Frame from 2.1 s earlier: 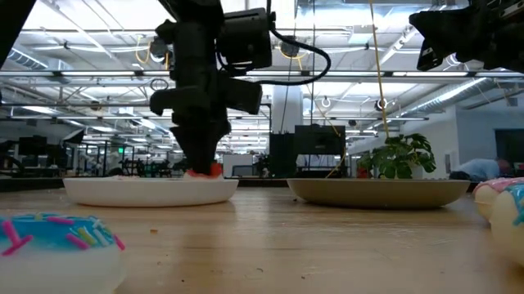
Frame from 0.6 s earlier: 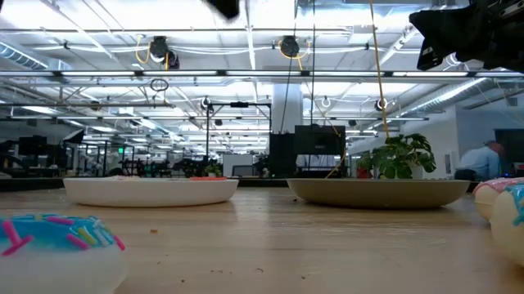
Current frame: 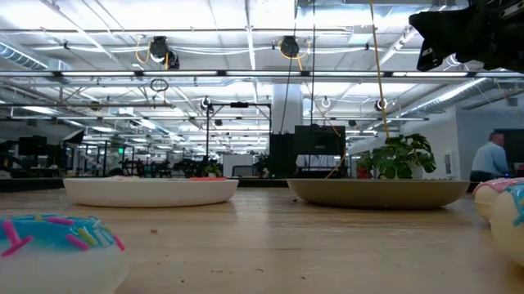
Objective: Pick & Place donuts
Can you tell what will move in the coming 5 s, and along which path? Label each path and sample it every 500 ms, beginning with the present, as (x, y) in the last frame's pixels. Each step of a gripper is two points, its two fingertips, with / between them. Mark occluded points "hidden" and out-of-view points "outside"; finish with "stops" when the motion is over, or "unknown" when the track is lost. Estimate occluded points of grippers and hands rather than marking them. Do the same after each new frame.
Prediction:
small blue sprinkled donut: (47, 258) (47, 258) (47, 258) (47, 258) (47, 258) (47, 258) (47, 258) (47, 258) (47, 258) (47, 258) (45, 269)
robot's left gripper: outside outside outside outside outside (200, 3)/(199, 3) outside (122, 78)/(88, 60) (108, 122)/outside (127, 172)/outside (122, 277)/outside
robot's right gripper: (412, 24)/(412, 24) (411, 26)/(411, 26) (402, 36)/(402, 36) stops

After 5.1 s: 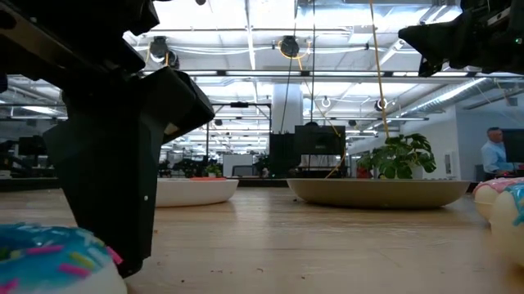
small blue sprinkled donut: (44, 271) hidden hidden hidden (159, 96) (162, 148) (165, 181) (167, 187) stops
robot's left gripper: (118, 280)/outside outside outside outside (180, 125)/(180, 124) (168, 203)/(167, 203) (181, 170)/(175, 170) (181, 175)/(175, 177) (185, 92)/(179, 92) outside (135, 17)/(134, 16)

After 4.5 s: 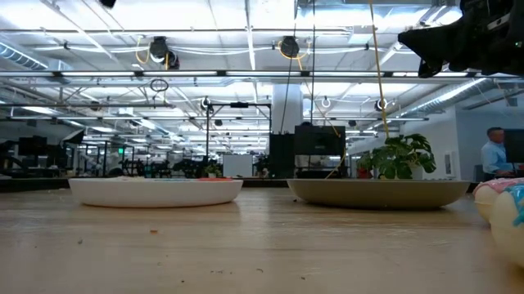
robot's left gripper: outside (135, 17)/(134, 16) (130, 63)/(130, 63) (137, 70)/(136, 70) (137, 58)/(136, 59) (139, 63)/(139, 64) (140, 64)/(140, 65) (139, 59)/(140, 59) (140, 62)/(140, 63) (140, 65)/(140, 66) (140, 68)/(140, 69)
robot's right gripper: (402, 40)/(402, 40) (402, 38)/(402, 38) (402, 41)/(402, 41) (402, 38)/(402, 38) (396, 45)/(396, 45) (387, 29)/(387, 29) outside outside (447, 31)/(440, 45) (498, 88)/(471, 114) (503, 120)/(475, 137)

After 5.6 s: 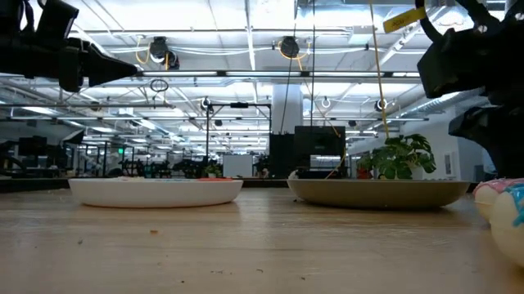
large pink frosted donut: (514, 201) hidden hidden hidden (353, 39) (354, 79) (357, 144) (357, 179) (351, 177) (351, 182) (352, 185)
robot's right gripper: (509, 189)/(477, 190) (489, 192)/(476, 194) (445, 72)/(444, 74) outside (375, 12)/(376, 13) (344, 90)/(344, 91) (352, 148)/(353, 148) (352, 173)/(353, 174) (339, 151)/(345, 157) (344, 152)/(353, 160) (343, 58)/(349, 73)

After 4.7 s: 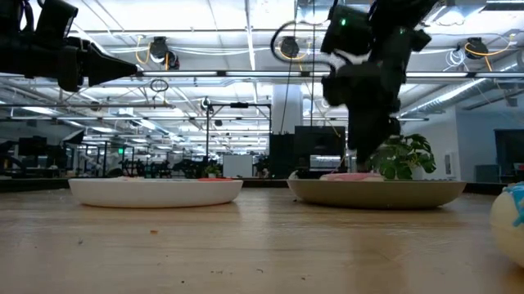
robot's right gripper: (343, 135)/(351, 145) outside outside outside outside outside (422, 11)/(408, 27) outside/(502, 68) outside outside outside

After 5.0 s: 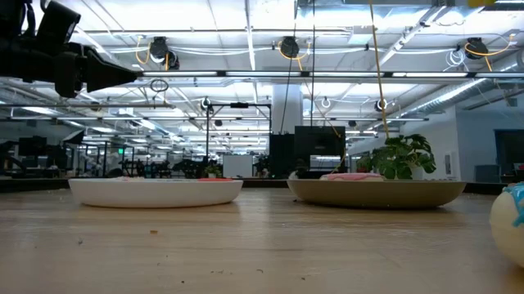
large chocolate drizzled donut: hidden hidden (460, 0) (416, 51) (422, 154) (419, 166) (424, 176) (425, 182) (417, 183) stops
robot's right gripper: outside outside outside (399, 51)/(399, 51) (400, 141)/(400, 141) (394, 154)/(394, 154) (403, 170)/(403, 170) (394, 163)/(394, 165) (396, 153)/(396, 162) (399, 80)/(399, 98) (454, 29)/(454, 30)

